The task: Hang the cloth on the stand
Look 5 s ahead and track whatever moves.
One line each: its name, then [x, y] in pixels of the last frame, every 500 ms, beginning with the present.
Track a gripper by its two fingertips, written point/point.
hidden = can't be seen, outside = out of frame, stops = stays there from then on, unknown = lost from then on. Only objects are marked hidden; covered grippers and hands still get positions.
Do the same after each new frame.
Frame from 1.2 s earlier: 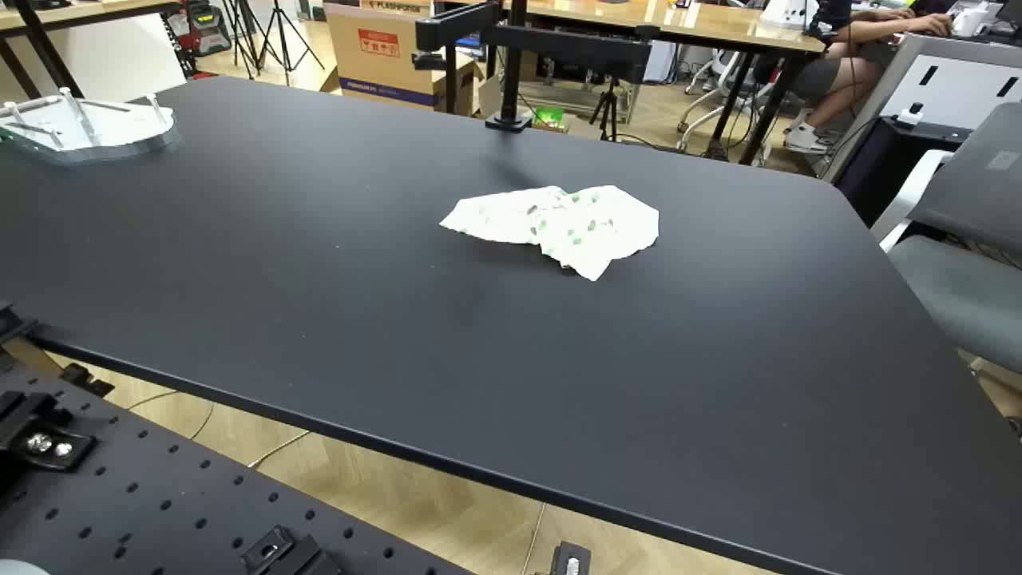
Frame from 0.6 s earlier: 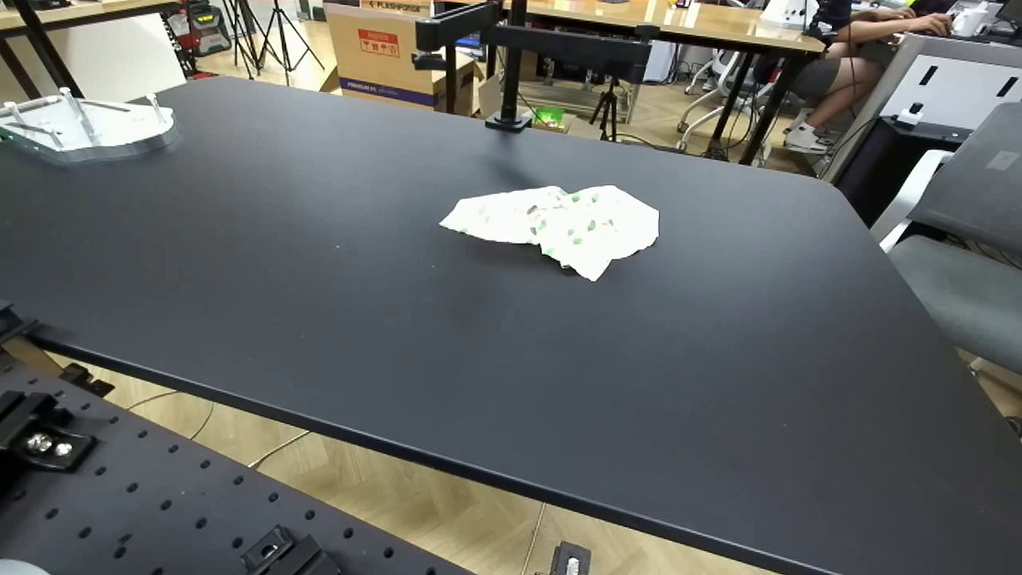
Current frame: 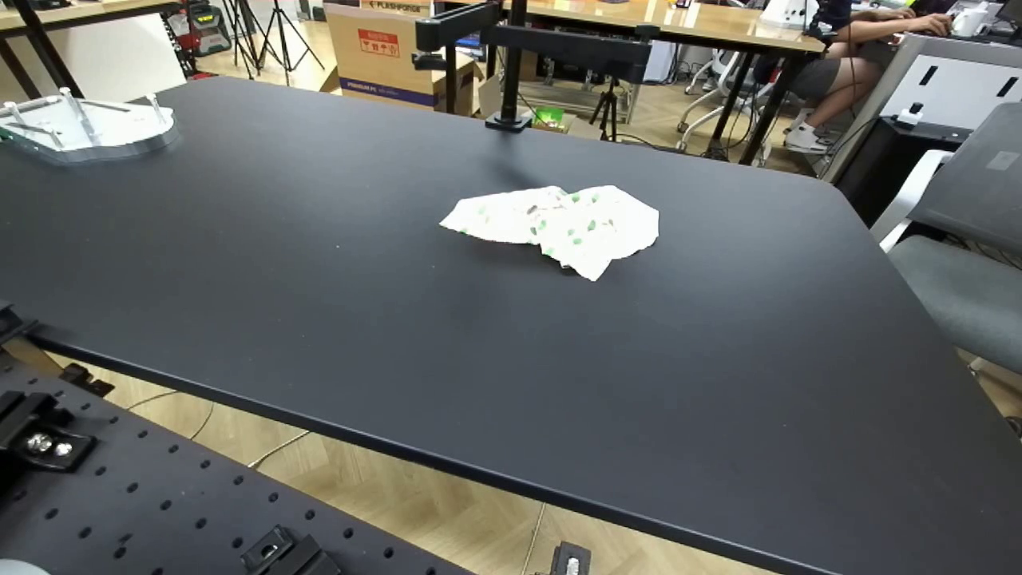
white cloth with green pattern: [562, 225] [562, 225] [562, 225] [562, 225] [562, 225] [562, 225] [564, 226] [565, 215] [565, 179] [565, 143] [521, 85]
black two-finger gripper: outside [559, 38]/[666, 64] [575, 72]/[674, 85] [587, 114]/[674, 118] [586, 159]/[661, 165] [592, 186]/[658, 190] [597, 204]/[640, 205] [596, 195]/[621, 195] [584, 135]/[603, 135] [573, 74]/[584, 74] outside

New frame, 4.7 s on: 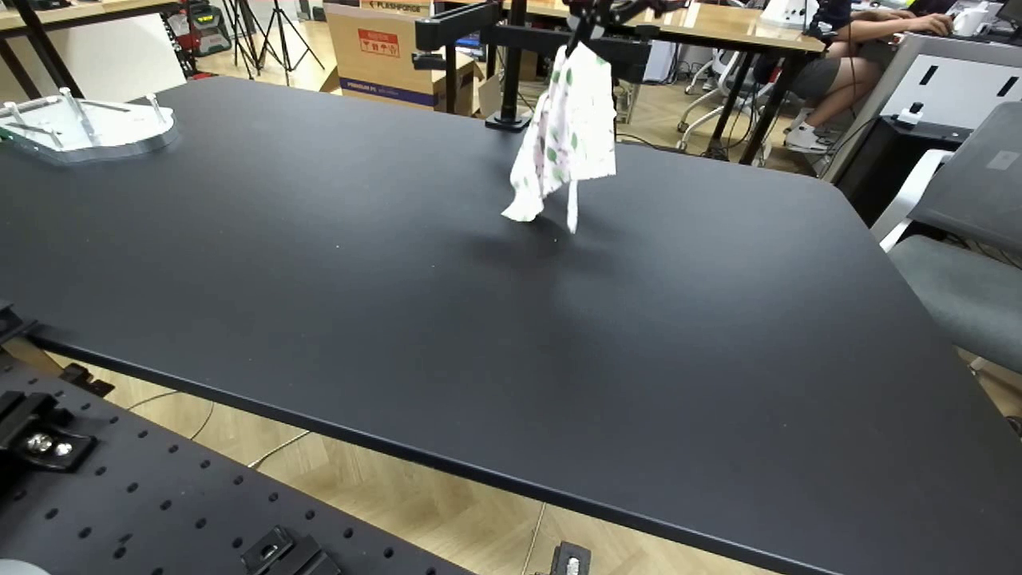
white cloth with green pattern: [565, 131] [499, 62] [488, 58] [480, 47] [471, 53] [472, 52] stops
black two-finger gripper: [569, 54]/[578, 54] outside outside outside [398, 35]/[406, 34] [385, 33]/[414, 29] [371, 31]/[423, 23] [357, 29]/[432, 18] [349, 44]/[423, 31] [342, 61]/[412, 46] [335, 75]/[402, 59]

